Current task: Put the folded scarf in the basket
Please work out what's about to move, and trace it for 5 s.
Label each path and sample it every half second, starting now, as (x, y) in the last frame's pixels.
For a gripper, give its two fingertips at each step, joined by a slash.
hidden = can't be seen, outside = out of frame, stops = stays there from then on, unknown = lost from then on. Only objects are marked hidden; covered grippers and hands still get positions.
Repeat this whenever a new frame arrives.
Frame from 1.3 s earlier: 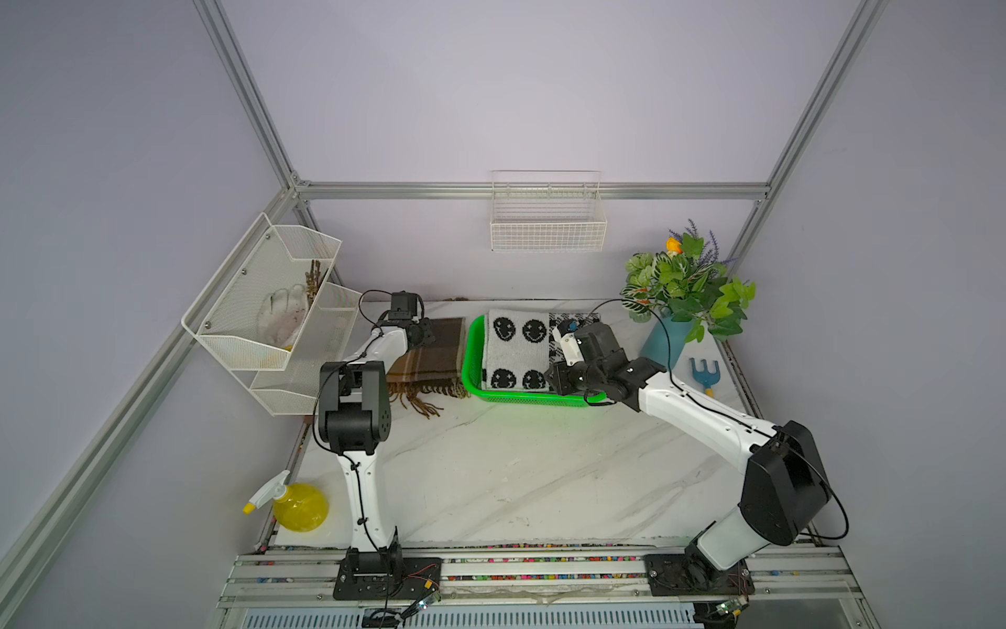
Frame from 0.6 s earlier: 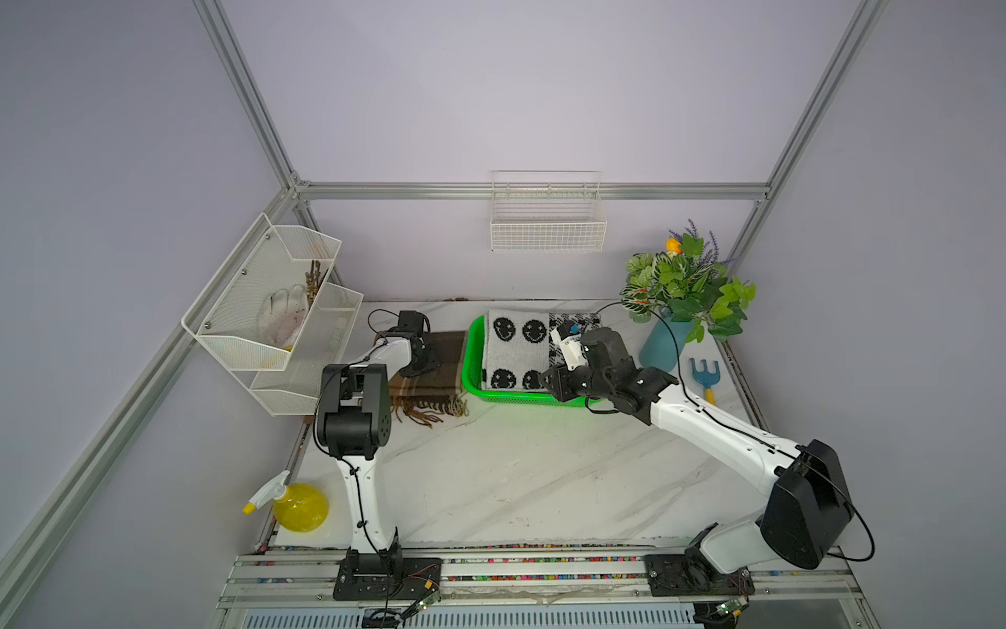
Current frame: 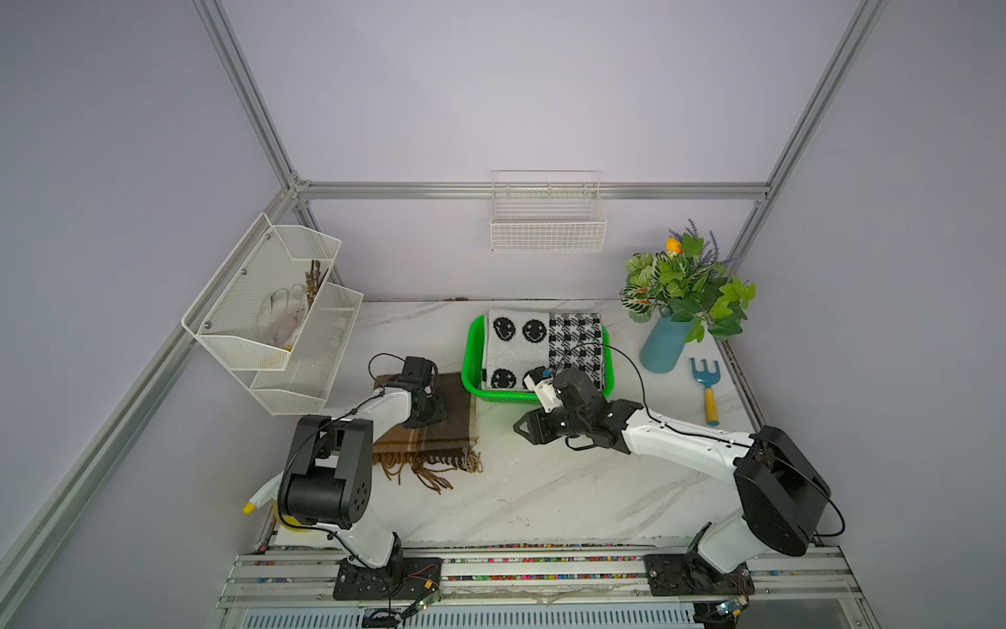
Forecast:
brown plaid fringed scarf: (428, 425) (444, 454) (453, 469) (454, 469) (456, 470) (468, 470) (507, 471) (527, 465) (527, 466) (530, 469) (530, 437)
robot's left gripper: (433, 418)/(439, 416) (452, 445)/(458, 444) (457, 462)/(465, 461) (462, 462)/(468, 461) (465, 462)/(470, 462) (470, 457)/(481, 457) (463, 450)/(486, 449) (458, 460)/(486, 456) (487, 459)/(502, 456) (501, 464)/(502, 463) (508, 425)/(509, 425)
robot's right gripper: (514, 428)/(528, 423) (500, 440)/(515, 436) (490, 434)/(506, 429) (486, 456)/(500, 450) (478, 461)/(487, 458) (490, 459)/(492, 459) (540, 462)/(541, 462) (555, 459)/(557, 459) (553, 460)/(554, 459) (552, 460)/(554, 460) (551, 433)/(553, 432)

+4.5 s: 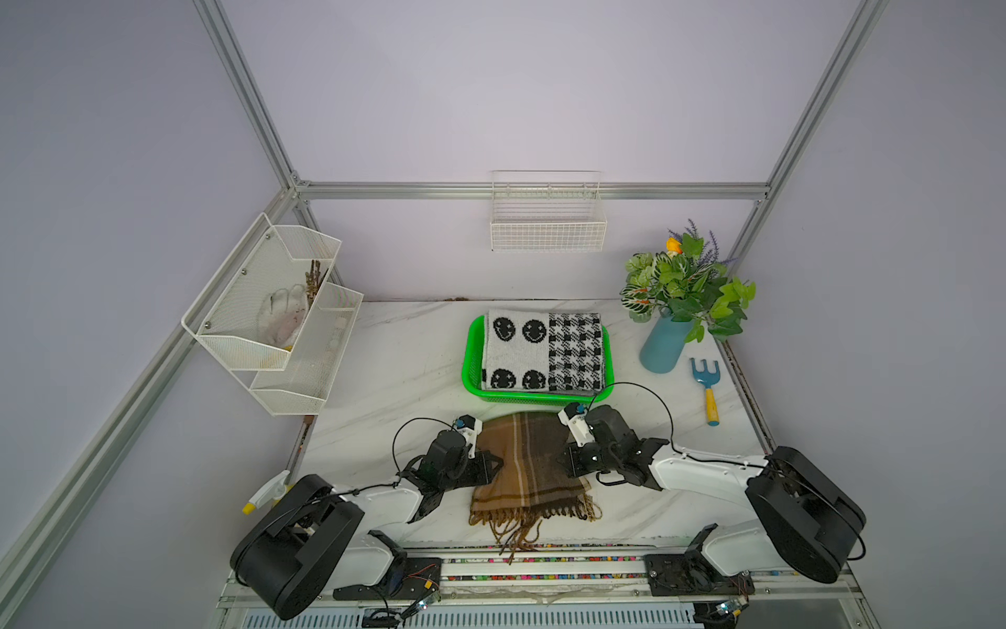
brown plaid fringed scarf: (530, 469) (530, 437) (541, 355) stops
robot's left gripper: (501, 464)/(502, 463) (508, 425)/(509, 425) (527, 341)/(529, 341) (521, 332)/(522, 332) (520, 339)/(522, 338) (519, 345)/(522, 345) (510, 347)/(522, 344) (483, 347)/(515, 343) (438, 355)/(476, 360) (403, 384)/(440, 390) (393, 391)/(430, 393)
robot's right gripper: (552, 460)/(554, 460) (551, 433)/(553, 432) (559, 350)/(561, 350) (563, 341)/(566, 342) (572, 346)/(574, 346) (572, 352)/(574, 352) (575, 349)/(589, 348) (587, 348)/(609, 346) (574, 365)/(612, 351) (605, 389)/(642, 378) (638, 382)/(677, 383)

